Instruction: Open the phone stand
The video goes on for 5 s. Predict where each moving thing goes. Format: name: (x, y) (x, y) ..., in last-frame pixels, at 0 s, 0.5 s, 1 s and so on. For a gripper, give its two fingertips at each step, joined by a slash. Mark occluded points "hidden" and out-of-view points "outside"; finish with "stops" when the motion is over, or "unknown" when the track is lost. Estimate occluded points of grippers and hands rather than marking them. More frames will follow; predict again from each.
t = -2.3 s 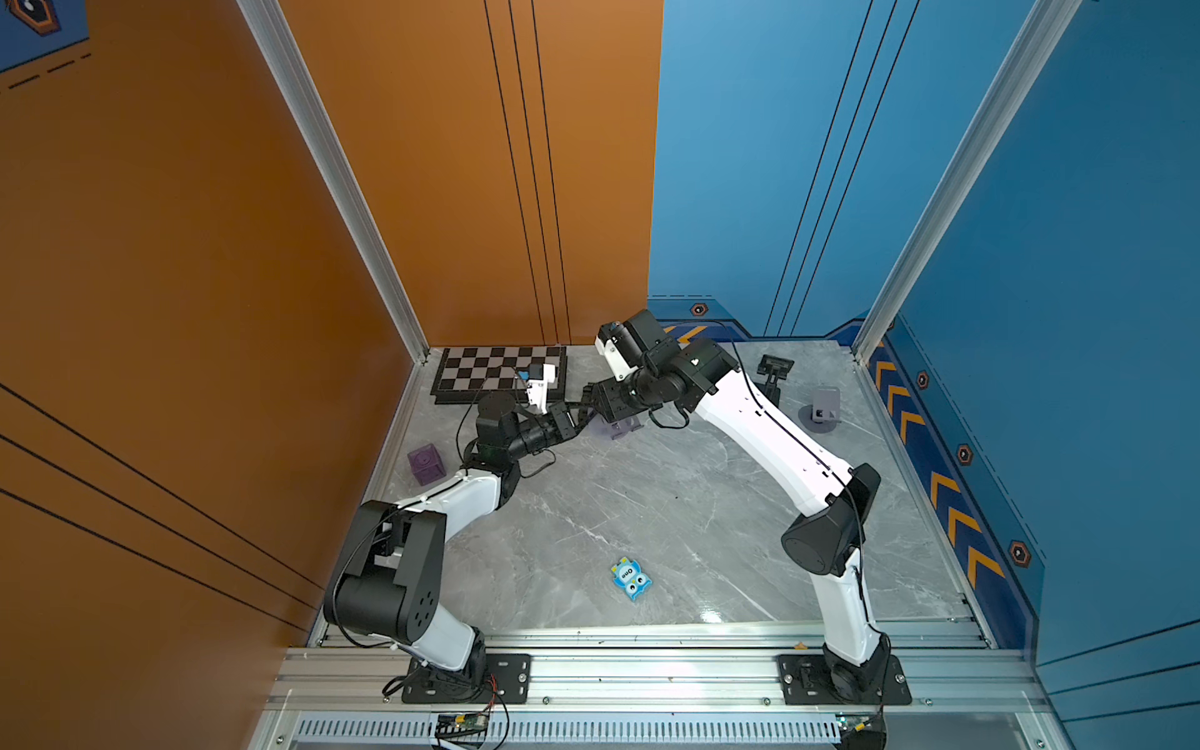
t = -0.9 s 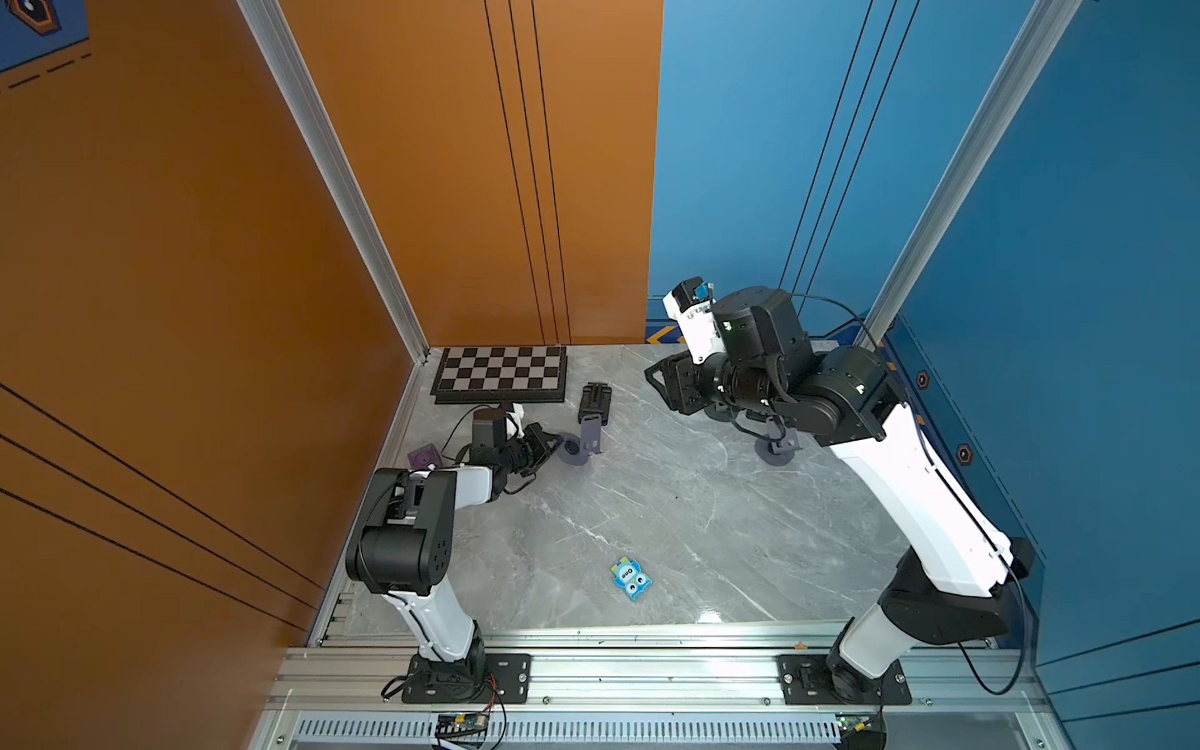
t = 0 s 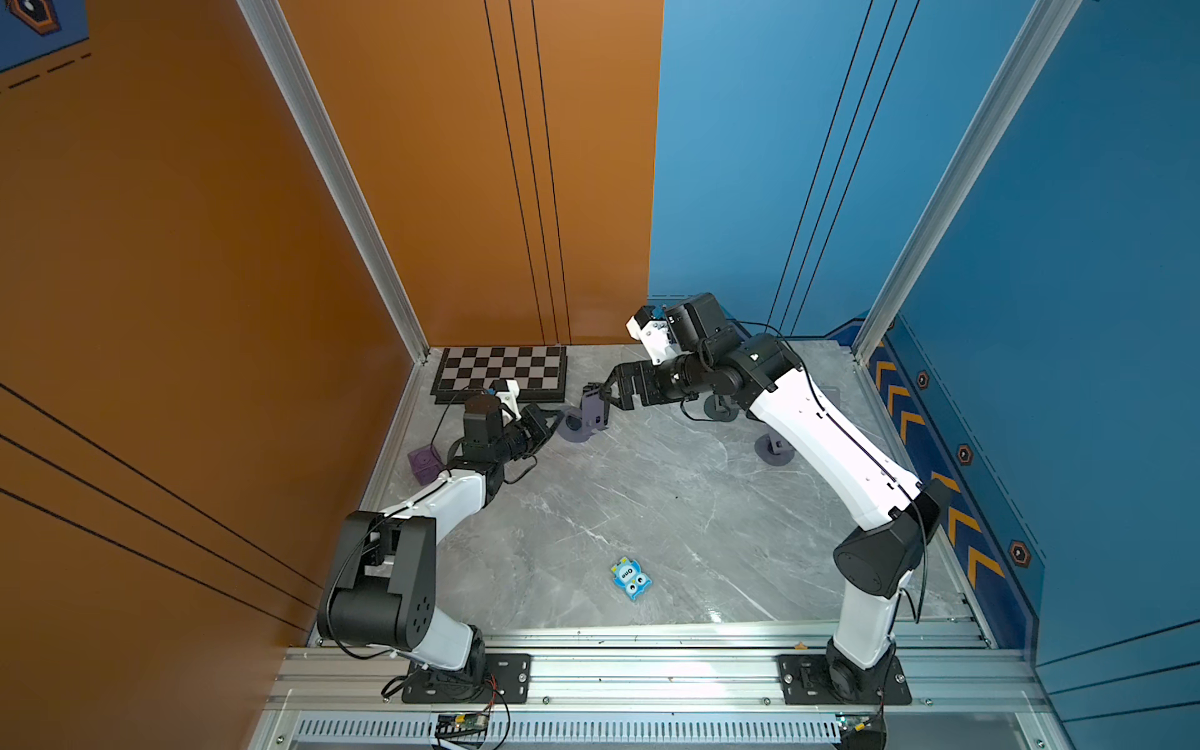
purple round-base phone stand: (585, 418) (583, 416) (581, 414) (581, 412) (581, 411) (604, 409) (668, 421) (712, 438) (729, 448) (737, 452) (739, 454)
robot's left gripper: (561, 414)/(562, 414) (562, 411)/(562, 410) (560, 408)/(561, 407) (563, 406)/(563, 405) (563, 405)/(563, 404) (555, 416)/(573, 391) stops
robot's right gripper: (601, 395)/(642, 389) (583, 408)/(623, 404) (563, 421)/(604, 413) (571, 409)/(600, 403) (575, 407)/(600, 401) (595, 398)/(619, 394) (668, 411)/(694, 409) (707, 437)/(733, 434) (726, 445)/(752, 444) (725, 445)/(756, 444) (719, 435)/(764, 434)

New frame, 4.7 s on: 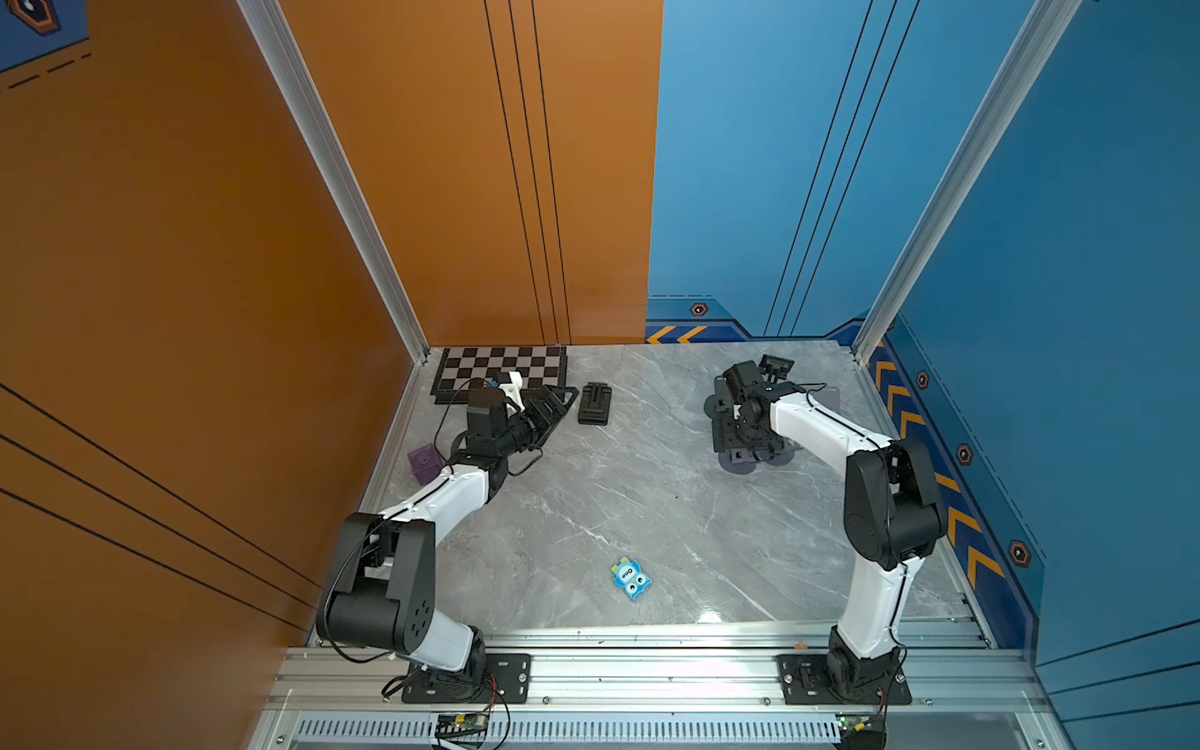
black folding phone stand: (594, 403) (594, 403) (594, 403) (594, 403) (594, 403) (595, 403) (598, 407) (595, 442) (594, 468) stops
robot's left gripper: (559, 416)/(577, 391) (562, 419)/(582, 395) (549, 388)/(587, 374) (557, 385)/(598, 383) (571, 393)/(610, 393) (574, 402)/(612, 401) (586, 409)/(614, 409) (578, 441)/(607, 443) (575, 470)/(615, 474) (576, 465)/(611, 468) (580, 462)/(606, 465)
robot's right gripper: (720, 445)/(762, 444) (716, 412)/(762, 412) (707, 382)/(755, 382) (681, 390)/(729, 389) (680, 397)/(728, 396) (682, 400)/(729, 398) (691, 402)/(739, 402) (686, 403)/(733, 403) (673, 410)/(719, 408) stops

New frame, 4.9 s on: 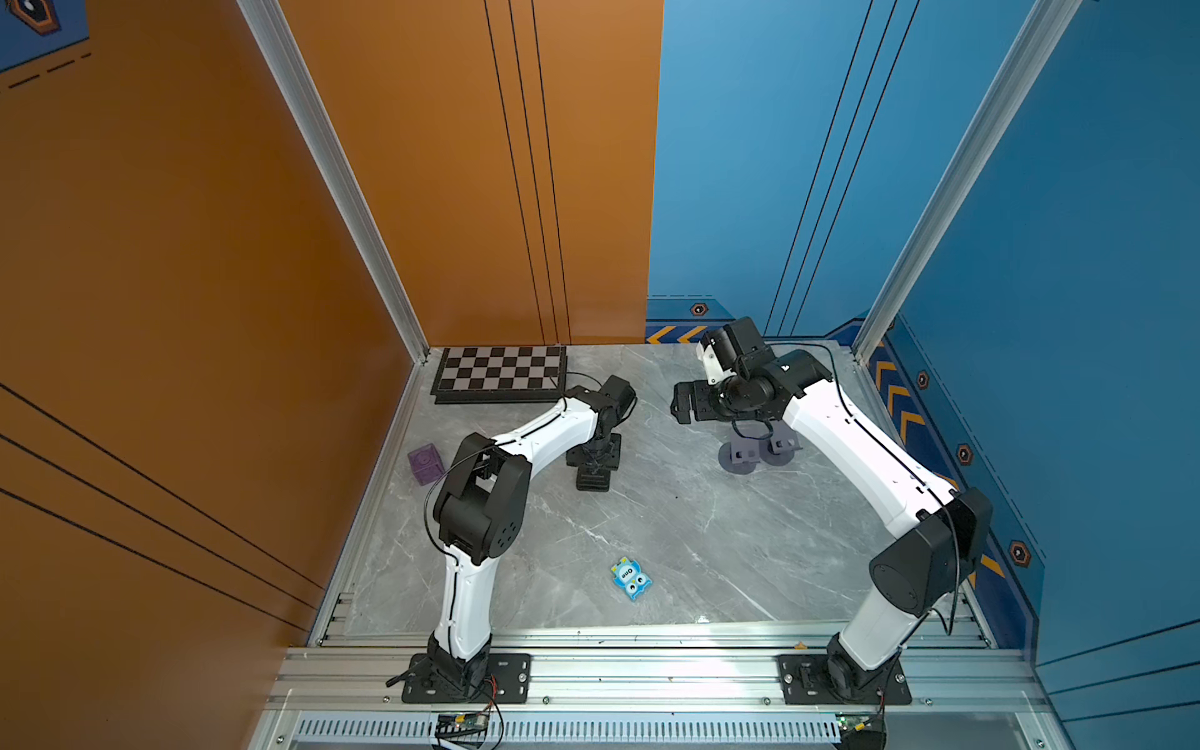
black folding phone stand: (594, 469) (594, 469) (594, 469) (594, 469) (594, 469) (594, 469) (596, 469) (598, 469) (604, 433) (589, 418) (600, 399)
robot's left gripper: (580, 462)/(606, 465) (581, 465)/(606, 467) (581, 467)/(605, 469) (582, 468)/(606, 470) (574, 457)/(617, 463) (574, 456)/(615, 461) (583, 459)/(616, 461) (585, 458)/(614, 461) (592, 430)/(621, 425) (579, 418)/(596, 400) (593, 399)/(604, 381)
robot's right gripper: (673, 411)/(719, 408) (671, 411)/(718, 409) (671, 412)/(718, 410) (671, 413)/(717, 411) (671, 415)/(717, 413) (671, 414)/(716, 412) (673, 413)/(718, 412) (672, 414)/(717, 413) (656, 406)/(697, 411) (635, 400)/(670, 411) (618, 403)/(650, 416)

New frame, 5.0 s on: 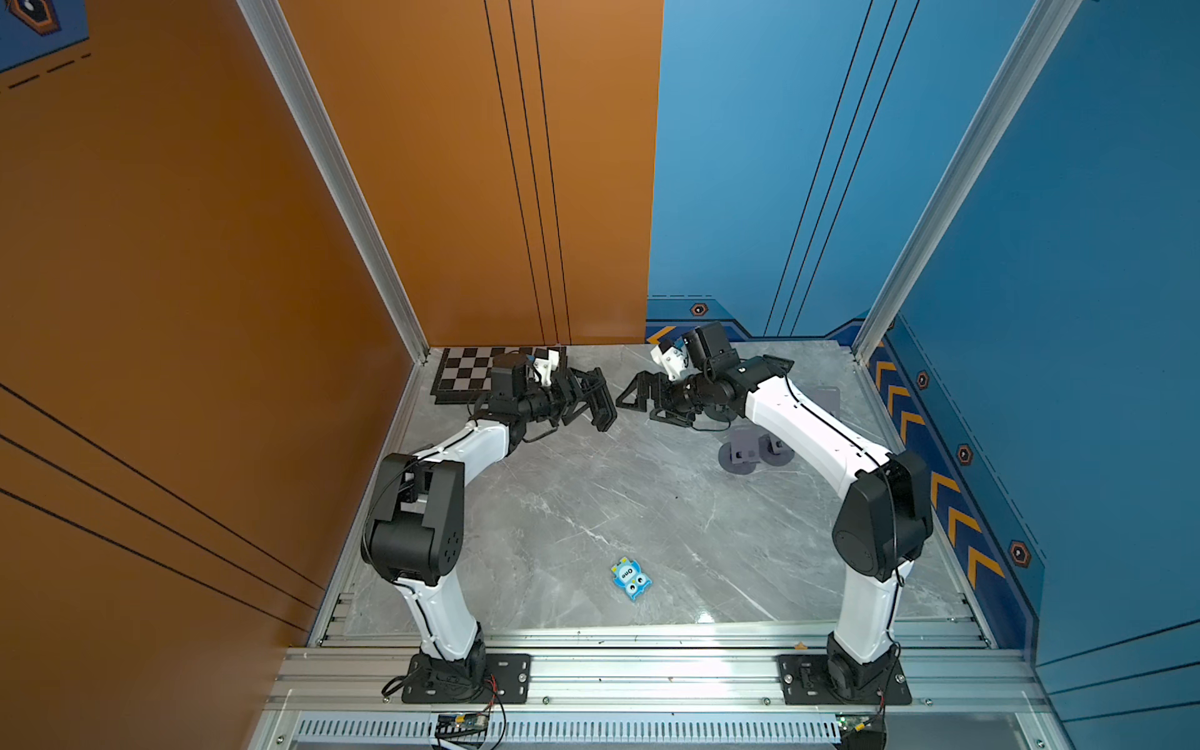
black folding phone stand: (600, 399) (604, 385) (600, 385) (592, 395) (593, 401) (601, 405) (604, 405) (605, 406) (611, 411) (619, 407) (626, 405)
robot's left gripper: (593, 399)/(604, 381) (601, 384)/(607, 368) (602, 382)/(606, 364) (585, 407)/(585, 382) (591, 410)/(588, 383) (601, 414)/(598, 386) (604, 414)/(601, 386) (603, 413)/(600, 386) (613, 421)/(611, 392) (615, 416)/(614, 387) (623, 417)/(623, 388)
robot's right gripper: (618, 403)/(650, 416) (613, 387)/(634, 411) (618, 373)/(627, 402) (630, 405)/(660, 413) (628, 429)/(660, 421) (624, 425)/(648, 418) (617, 424)/(640, 417) (617, 419)/(630, 414) (612, 407)/(616, 406) (618, 402)/(622, 401) (627, 402)/(631, 402)

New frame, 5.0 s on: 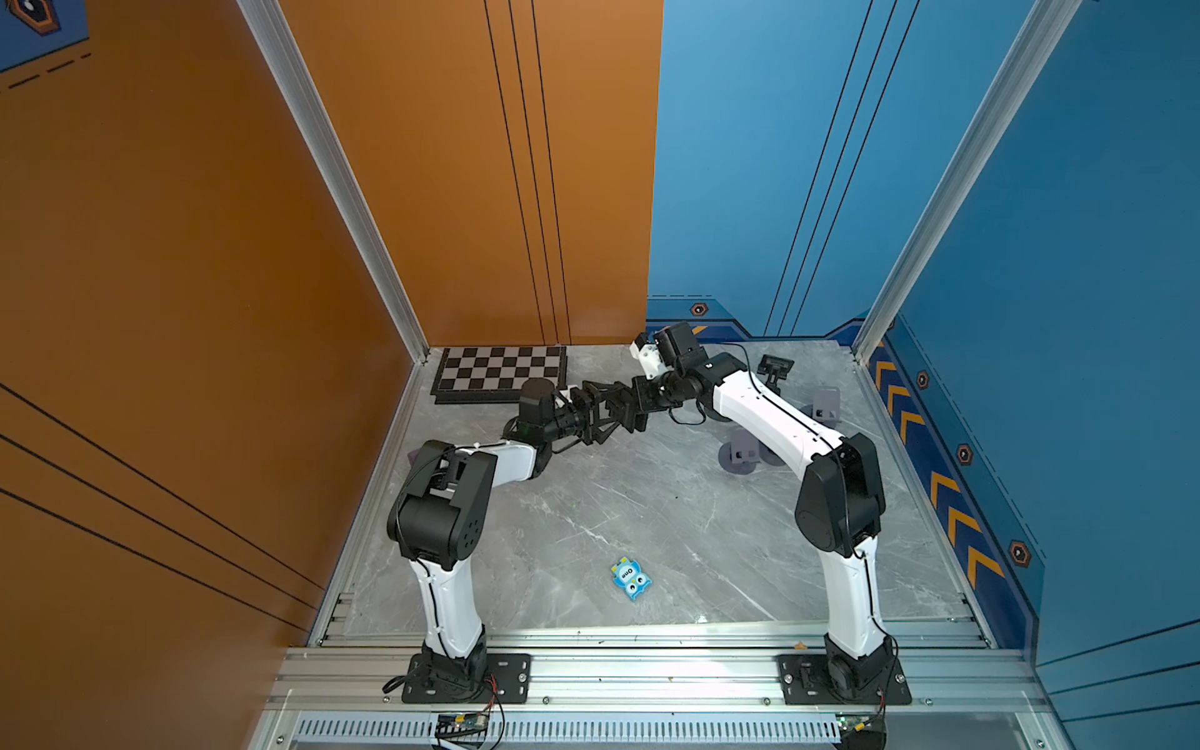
robot's left gripper: (623, 417)/(623, 388) (640, 421)/(642, 390) (640, 418)/(644, 386) (640, 420)/(644, 388) (639, 422)/(643, 395) (640, 418)/(642, 403) (637, 417)/(639, 402) (622, 413)/(623, 402) (624, 428)/(629, 392) (629, 426)/(632, 400) (615, 425)/(618, 398)
robot's right gripper: (627, 402)/(631, 402) (634, 397)/(638, 397) (644, 401)/(648, 400) (644, 402)/(648, 401) (644, 402)/(648, 401) (645, 401)/(649, 400) (647, 400)/(651, 399) (652, 398)/(656, 398) (641, 404)/(645, 403) stops

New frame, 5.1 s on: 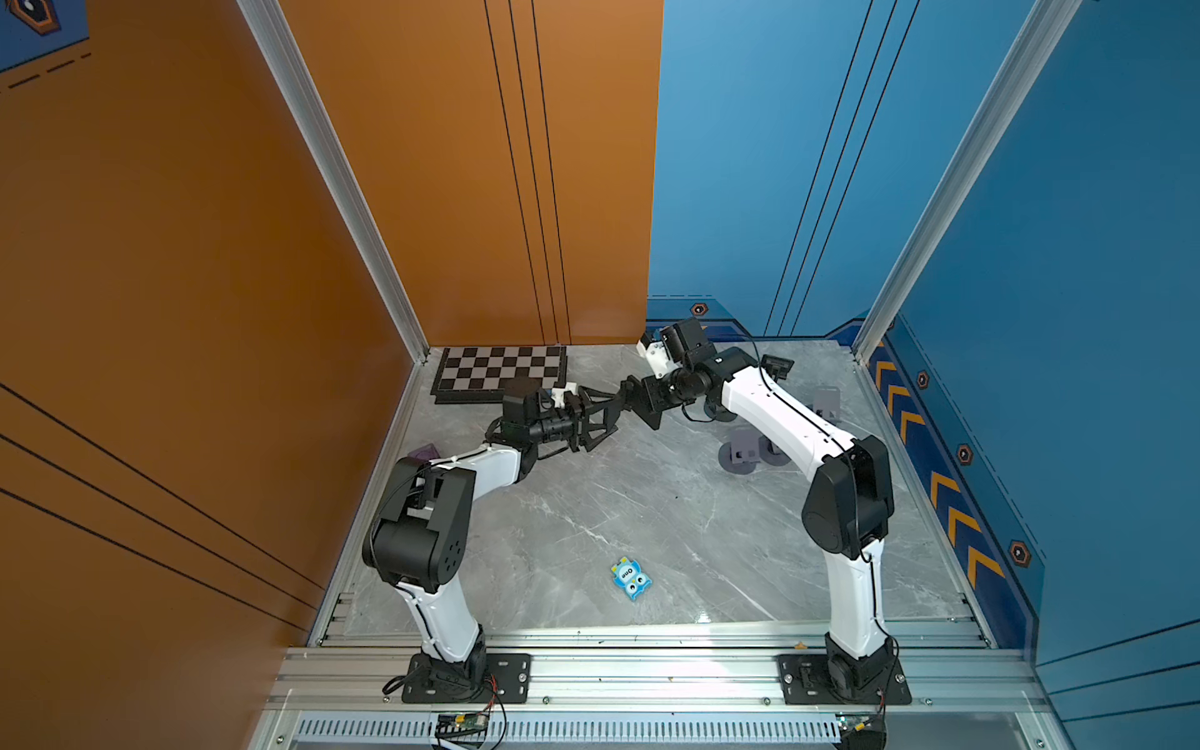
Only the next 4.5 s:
black folding phone stand: (641, 403) (640, 410) (638, 422) (641, 433) stops
robot's left gripper: (616, 425)/(618, 398) (610, 423)/(617, 390) (587, 395)/(615, 380) (615, 428)/(636, 431) (622, 432)/(638, 437) (624, 436)/(636, 440) (624, 442)/(630, 444) (628, 441)/(633, 443) (632, 433)/(637, 435) (626, 426)/(632, 428)
robot's right gripper: (642, 399)/(646, 398) (643, 405)/(647, 405) (652, 418)/(656, 418) (653, 428)/(657, 427) (651, 434)/(655, 433) (652, 435)/(655, 434) (654, 438)/(658, 437) (657, 438)/(660, 437) (658, 436)/(662, 436) (647, 435)/(650, 434)

